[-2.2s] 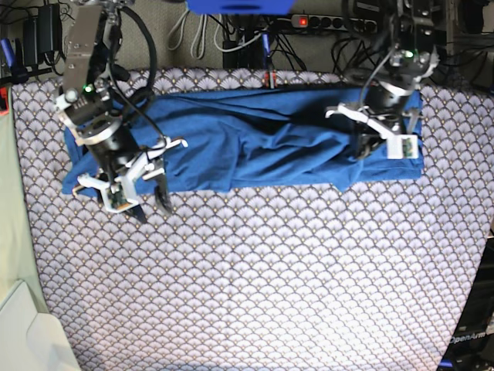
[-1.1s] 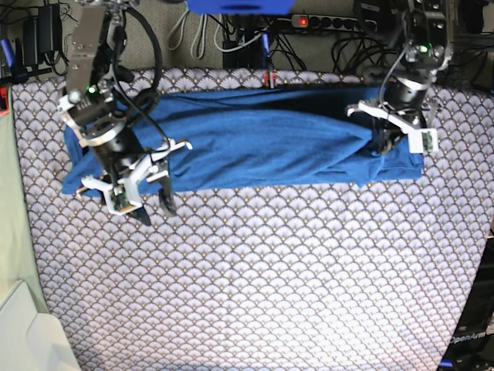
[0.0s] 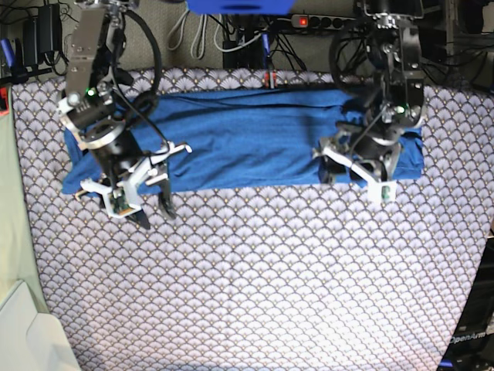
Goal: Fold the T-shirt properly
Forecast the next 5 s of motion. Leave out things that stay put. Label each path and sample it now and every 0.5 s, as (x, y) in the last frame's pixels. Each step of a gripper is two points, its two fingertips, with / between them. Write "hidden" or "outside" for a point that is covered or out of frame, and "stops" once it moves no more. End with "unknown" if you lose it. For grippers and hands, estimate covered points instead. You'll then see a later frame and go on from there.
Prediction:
robot's left gripper: (348, 180)/(321, 181) (349, 160)/(323, 162) (354, 155)/(342, 157) (355, 169)/(336, 172) (355, 158)/(330, 165) (361, 162)/(338, 173) (357, 164)/(343, 170) (358, 173)/(357, 173) (359, 175)/(358, 175) (352, 172)/(342, 178) (353, 168)/(340, 176)

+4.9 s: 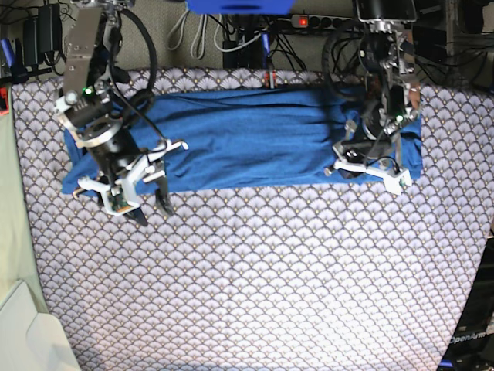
robot's left gripper: (353, 169)/(342, 176) (353, 166)/(339, 175) (351, 169)/(343, 174) (349, 170)/(348, 170) (374, 171)/(373, 172) (408, 153)/(407, 154) (423, 151)/(422, 151) (434, 148)/(433, 149) (441, 129)/(422, 151) (437, 131)/(412, 155) (440, 120)/(409, 133)

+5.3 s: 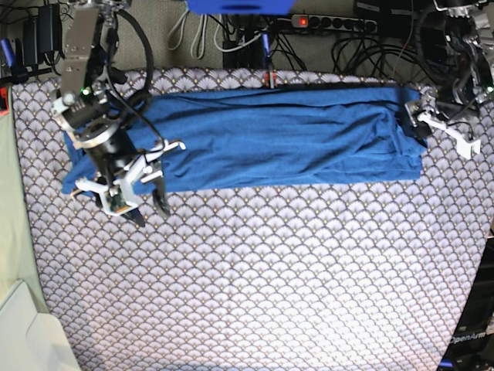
blue T-shirt: (241, 141) (241, 141) (241, 141) (240, 141) (238, 141) (237, 141) (235, 140) (221, 141) (207, 141) (193, 142) (184, 143)
robot's left gripper: (435, 121)/(404, 132) (438, 142)/(406, 152) (423, 143)/(391, 151) (400, 148)/(367, 155) (382, 146)/(368, 149) (378, 144)/(373, 145) (376, 150)/(371, 151) (370, 161)/(365, 161) (330, 159)/(325, 161) (270, 154)/(266, 158) (250, 150)/(245, 153)
robot's right gripper: (169, 213)/(148, 222) (169, 212)/(148, 221) (166, 212)/(144, 221) (164, 213)/(143, 223) (164, 213)/(143, 223) (164, 213)/(143, 223) (178, 173)/(177, 173) (168, 157)/(167, 157) (167, 157)/(166, 157) (160, 158)/(160, 158) (156, 171)/(155, 171)

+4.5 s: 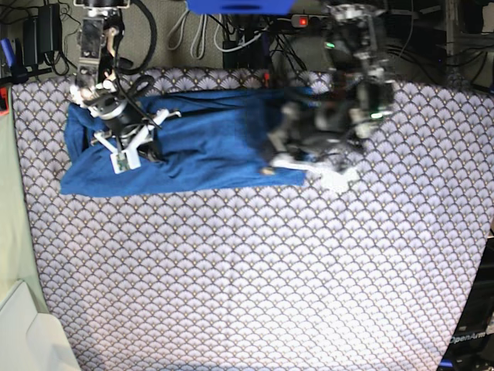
blue T-shirt: (193, 142) (184, 143) (176, 143) stops
robot's left gripper: (270, 154)/(266, 158) (250, 150)/(245, 153) (233, 168)/(229, 172) (218, 167)/(213, 170) (214, 158)/(201, 165) (201, 166)/(192, 169) (179, 154)/(173, 155) (178, 167)/(173, 167) (165, 168)/(160, 168) (166, 168)/(160, 169) (171, 155)/(122, 161)
robot's right gripper: (160, 158)/(160, 158) (156, 171)/(155, 171) (125, 177)/(124, 177) (119, 174)/(118, 174) (119, 171)/(118, 171) (120, 171)/(119, 171) (113, 170)/(112, 170) (113, 170)/(113, 170) (103, 172)/(102, 172) stops

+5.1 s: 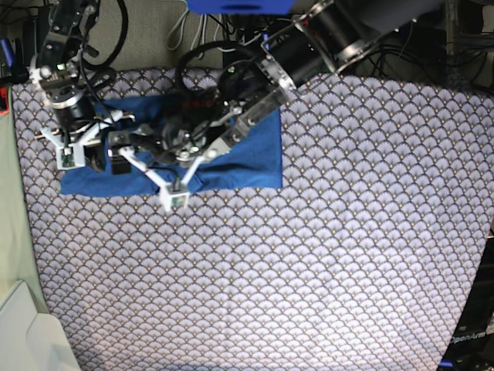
robot's left gripper: (163, 156)/(116, 160) (175, 185)/(155, 189) (283, 188)/(275, 191) (363, 197)/(362, 198) (370, 196)/(369, 197) (377, 207)/(377, 208) (378, 210)/(377, 211) (378, 209)/(377, 210) (380, 208)/(379, 209) (381, 217)/(381, 217) (385, 218)/(385, 218)
robot's right gripper: (104, 169)/(103, 169) (108, 170)/(107, 170) (179, 184)/(178, 184) (244, 173)/(243, 173) (220, 165)/(219, 165) (166, 142)/(165, 142) (165, 131)/(164, 131) (189, 143)/(188, 143) (204, 110)/(203, 110) (141, 110)/(140, 110) (99, 117)/(98, 117)

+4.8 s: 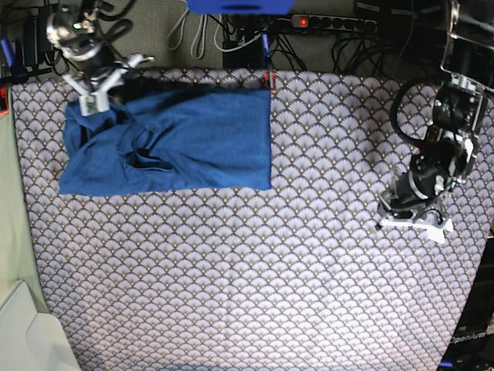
robot's left gripper: (382, 217)/(381, 218) (384, 218)/(384, 218) (384, 217)/(383, 218) (384, 217)/(383, 218) (383, 217)/(382, 218) (385, 224)/(384, 225) (385, 229)/(384, 229) stops
robot's right gripper: (123, 102)/(122, 103) (124, 149)/(123, 149) (182, 156)/(181, 156) (131, 196)/(130, 197) (86, 188)/(75, 190) (60, 163)/(37, 167) (90, 161)/(63, 164) (94, 157)/(69, 160) (88, 152)/(64, 155) (96, 152)/(74, 153) (101, 146)/(99, 146)

